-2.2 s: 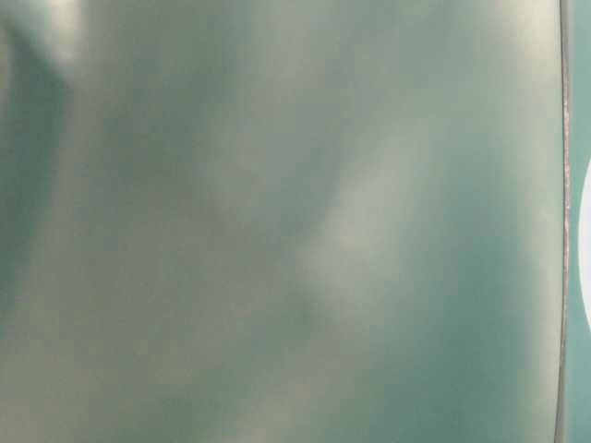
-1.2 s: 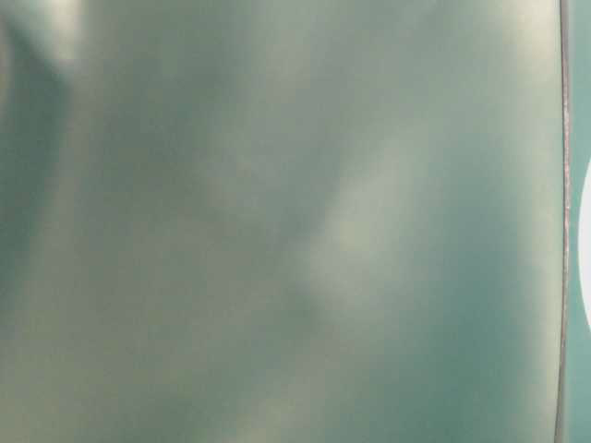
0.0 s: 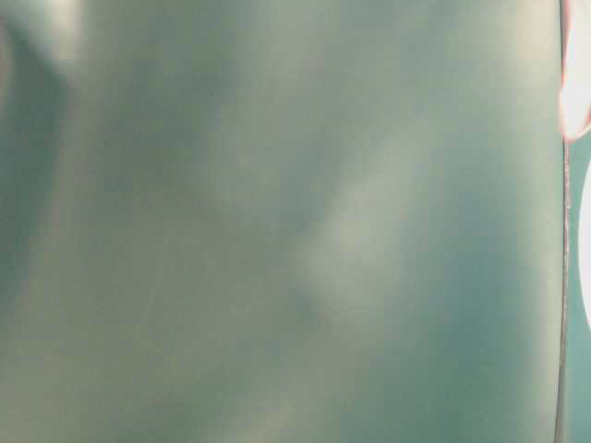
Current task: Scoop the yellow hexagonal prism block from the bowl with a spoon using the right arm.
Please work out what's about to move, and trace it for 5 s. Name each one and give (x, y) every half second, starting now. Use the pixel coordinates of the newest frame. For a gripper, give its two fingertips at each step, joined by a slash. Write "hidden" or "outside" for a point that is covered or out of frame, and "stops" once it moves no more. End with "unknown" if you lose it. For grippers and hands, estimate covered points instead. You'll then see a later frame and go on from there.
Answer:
red spoon: (576, 48) (545, 74) (556, 101) (568, 105) (581, 97) (588, 110) (588, 141) (587, 166) (585, 191) (584, 206) (581, 236)
robot's right gripper: outside (483, 26)/(496, 30) (497, 80)/(511, 71) (521, 94)/(526, 78) (577, 97)/(575, 79) outside outside outside (580, 237)/(581, 210) (576, 242)/(578, 215) (558, 255)/(564, 227)

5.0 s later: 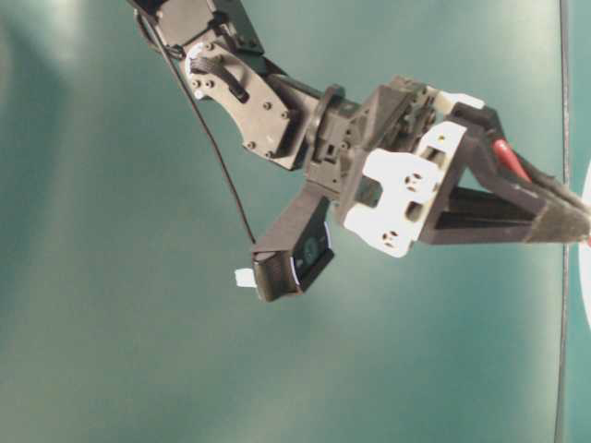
red spoon: (582, 235) (547, 260) (426, 246) (354, 212) (349, 204) (355, 200) (423, 118) (547, 51) hidden hidden hidden
yellow hexagonal block: hidden (579, 351) (459, 332) hidden hidden hidden hidden hidden hidden hidden hidden
robot's right gripper: (559, 255)/(564, 227) (498, 251)/(512, 224) (380, 223)/(405, 204) (331, 174)/(357, 163) (332, 168)/(355, 158) (341, 163)/(360, 155) (393, 52)/(405, 60) outside outside outside outside

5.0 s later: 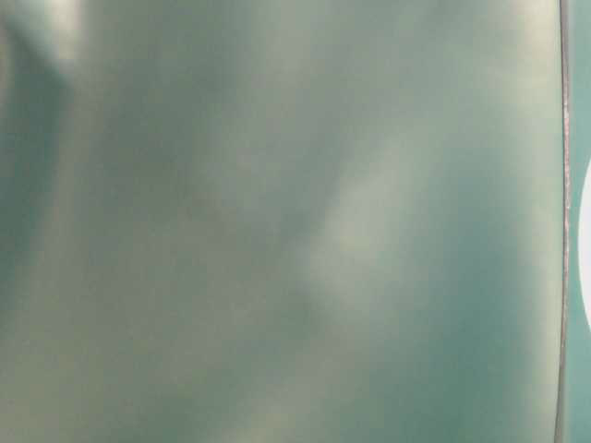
yellow hexagonal block: hidden hidden hidden hidden hidden hidden hidden hidden (541, 126) (517, 192) hidden
robot's right gripper: outside outside outside (530, 122)/(516, 99) (565, 147)/(550, 114) outside/(582, 99) outside outside (527, 144)/(521, 130) (488, 213)/(485, 202) (494, 238)/(487, 220)

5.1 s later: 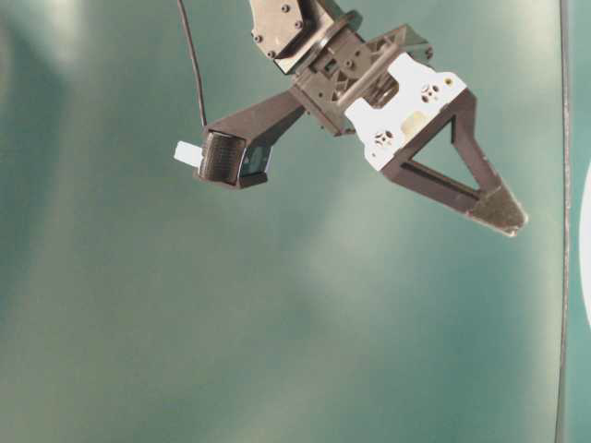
robot's right gripper: (496, 237)/(489, 219) (570, 123)/(550, 133) outside outside outside outside outside outside outside outside outside

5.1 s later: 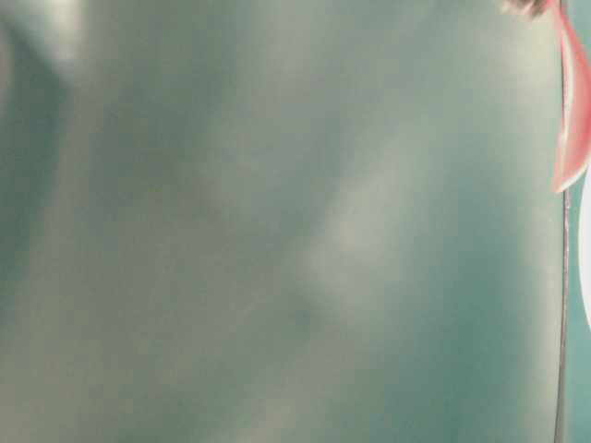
red spoon: (572, 63) (528, 113) (552, 132) (565, 126) (575, 123) (585, 114) (587, 121) (586, 157) (585, 168) (585, 157) (575, 176)
robot's right gripper: (509, 6)/(515, 22) (452, 91)/(468, 91) (510, 123)/(519, 120) (544, 123)/(543, 117) (557, 126)/(552, 121) outside outside outside/(584, 206) (589, 235)/(575, 221) outside/(582, 199) (565, 192)/(553, 184)

